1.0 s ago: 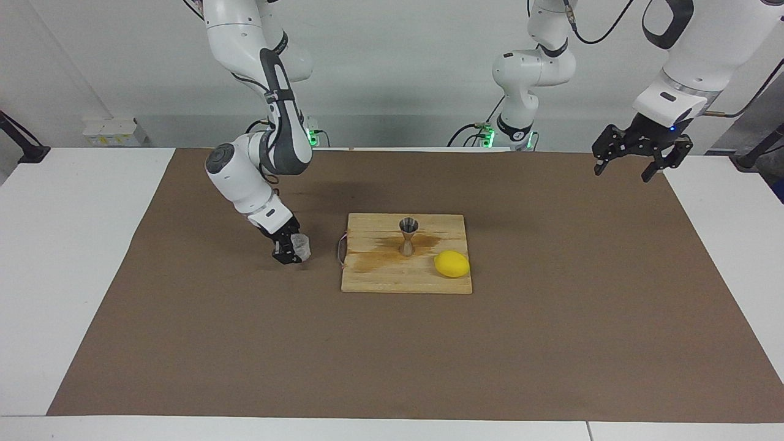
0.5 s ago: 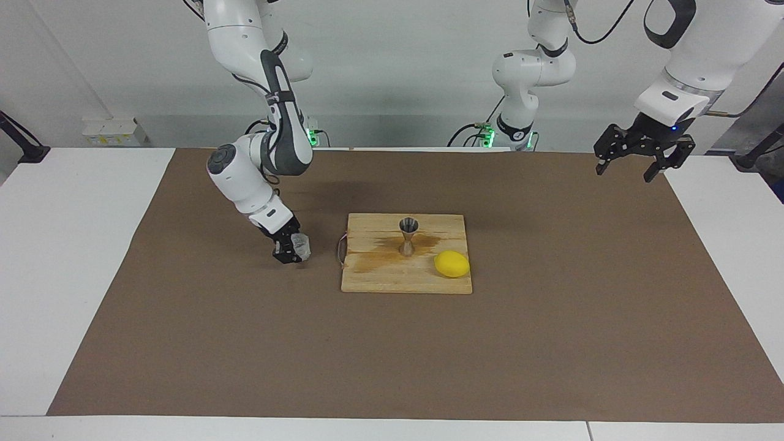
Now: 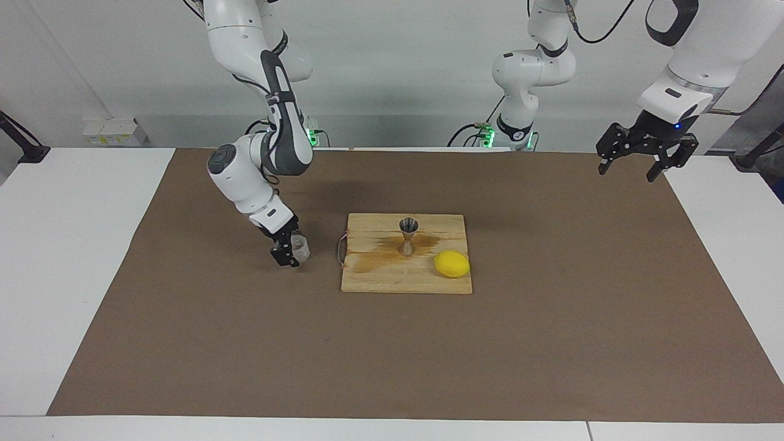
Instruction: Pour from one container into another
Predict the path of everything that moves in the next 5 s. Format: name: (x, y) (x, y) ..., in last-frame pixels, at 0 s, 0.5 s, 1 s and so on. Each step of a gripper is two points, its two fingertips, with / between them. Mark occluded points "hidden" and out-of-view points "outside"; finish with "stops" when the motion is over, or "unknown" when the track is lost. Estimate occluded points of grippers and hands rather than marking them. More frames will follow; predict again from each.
robot's right gripper: (297, 265)/(301, 240) (297, 257)/(301, 231) (270, 239)/(278, 212) (222, 228)/(241, 199) (192, 219)/(226, 194) (192, 207)/(236, 192) (204, 174)/(248, 175) (206, 158)/(248, 165) (206, 163)/(247, 171) stops

